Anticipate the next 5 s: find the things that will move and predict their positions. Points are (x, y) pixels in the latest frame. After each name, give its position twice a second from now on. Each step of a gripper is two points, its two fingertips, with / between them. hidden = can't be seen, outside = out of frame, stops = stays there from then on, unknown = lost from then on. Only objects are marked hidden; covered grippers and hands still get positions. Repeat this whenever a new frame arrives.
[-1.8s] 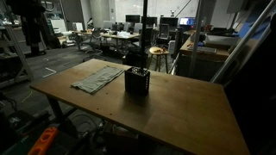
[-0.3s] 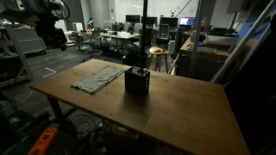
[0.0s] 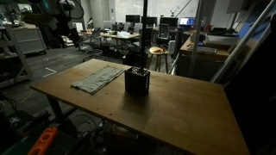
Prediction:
grey-green cloth: (98, 79) (98, 79) (98, 79) (98, 79) (98, 79) (98, 79) (98, 79) (97, 80) (95, 80) (92, 80) (90, 79)
gripper: (77, 47)/(64, 44) (94, 47)/(82, 45) (100, 55)/(89, 53) (104, 63)/(93, 61) (106, 73)/(95, 71) (106, 77)/(95, 76) (104, 78)/(96, 77) (101, 78)/(99, 78) (99, 78)/(99, 78) (94, 76)/(94, 76) (92, 71)/(91, 71)

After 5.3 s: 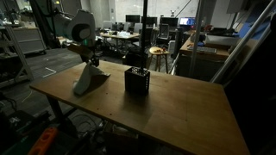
grey-green cloth: (89, 78) (97, 68) (112, 67) (123, 68) (127, 66) (127, 70) (129, 77) (129, 79) (129, 79) (129, 77) (130, 76)
gripper: (91, 67)/(91, 67) (99, 56)/(99, 56) (115, 55)/(115, 55) (132, 55)/(131, 55) (136, 54)/(136, 53) (132, 57)/(131, 57) (133, 69)/(133, 68) (135, 73)/(135, 73) (134, 73)/(134, 73) (136, 67)/(136, 67) (139, 65)/(139, 65)

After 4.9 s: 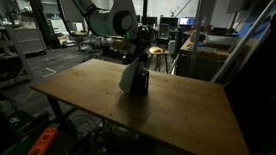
grey-green cloth: (130, 76) (128, 78) (126, 78) (126, 78) (127, 80) (129, 80) (124, 78) (123, 79) (128, 80) stops
gripper: (140, 65)/(139, 64) (136, 70)/(135, 70) (131, 74)/(131, 74) (128, 74)/(128, 74) (132, 76)/(132, 76) (134, 77)/(133, 77) (127, 77)/(126, 77) (126, 78)/(126, 77) (131, 78)/(131, 78) (137, 81)/(131, 78) (141, 79)/(129, 73)

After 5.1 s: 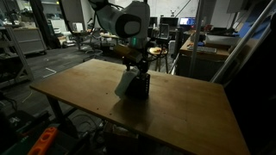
gripper: (141, 78)/(129, 72) (137, 74)/(126, 68) (132, 70)/(128, 68) (134, 68)/(134, 68) (135, 73)/(135, 73) (129, 74)/(129, 74) (126, 75)/(125, 74) (128, 74)/(127, 74) (134, 66)/(133, 66) (133, 66)/(132, 66) (138, 73)/(137, 73)

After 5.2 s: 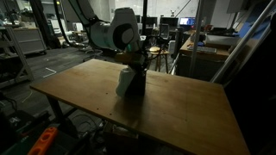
grey-green cloth: (128, 80) (126, 81) (124, 81) (122, 82) (123, 82) (123, 82) (123, 82) stops
black perforated basket: (134, 83) (132, 84) (130, 85) (129, 85) (129, 85) stops
gripper: (141, 75)/(140, 75) (141, 78)/(140, 78) (139, 79)/(138, 79) (132, 86)/(131, 86) (131, 86)/(131, 86) (133, 85)/(133, 85) (138, 79)/(138, 79) (138, 75)/(137, 75) (134, 66)/(134, 66) (133, 64)/(129, 62) (135, 63)/(125, 58)

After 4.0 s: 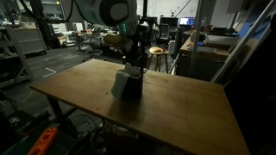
gripper: (134, 66)/(134, 66) (133, 64)/(129, 62) (135, 63)/(125, 58) (133, 61)/(122, 56) (132, 68)/(121, 63) (138, 69)/(128, 64) (145, 69)/(136, 65) (134, 65)/(127, 61) (130, 65)/(124, 62) (132, 67)/(126, 64) (134, 69)/(129, 66)

